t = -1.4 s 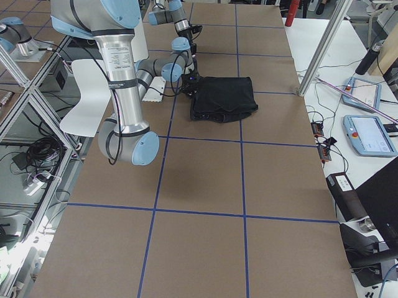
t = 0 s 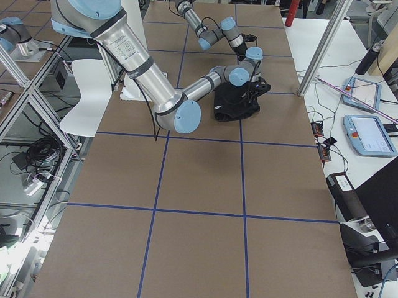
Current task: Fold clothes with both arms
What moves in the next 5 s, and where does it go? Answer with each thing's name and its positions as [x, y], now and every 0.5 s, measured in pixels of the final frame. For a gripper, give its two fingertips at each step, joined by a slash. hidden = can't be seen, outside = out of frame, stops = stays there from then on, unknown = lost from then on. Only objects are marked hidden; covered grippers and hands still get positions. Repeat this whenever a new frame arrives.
robot's left gripper: [251, 70]/[251, 70] [259, 65]/[264, 66] [256, 62]/[263, 63] [248, 47]/[250, 50] [241, 29]/[239, 33] [238, 6]/[233, 12] outside/[230, 2] outside/[226, 3] [227, 0]/[224, 5] outside/[226, 1] outside
robot's right gripper: [251, 104]/[250, 105] [272, 95]/[264, 100] [274, 87]/[263, 96] [266, 98]/[259, 109] [253, 125]/[254, 140] [243, 154]/[245, 171] [230, 172]/[234, 191] [223, 178]/[226, 197] [229, 172]/[232, 191] [229, 168]/[232, 187] [226, 169]/[228, 189]

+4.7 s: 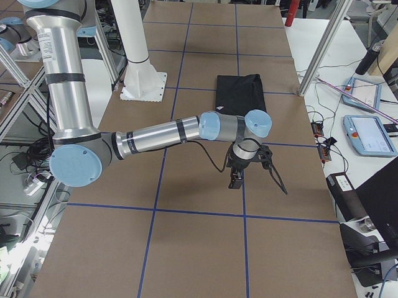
robot's right gripper: [228, 167]/[231, 187] [223, 173]/[225, 193] [223, 172]/[225, 191] [222, 172]/[223, 192] [223, 169]/[225, 190] [221, 165]/[223, 186] [218, 164]/[220, 185] [217, 167]/[219, 187] [215, 172]/[216, 193] stops

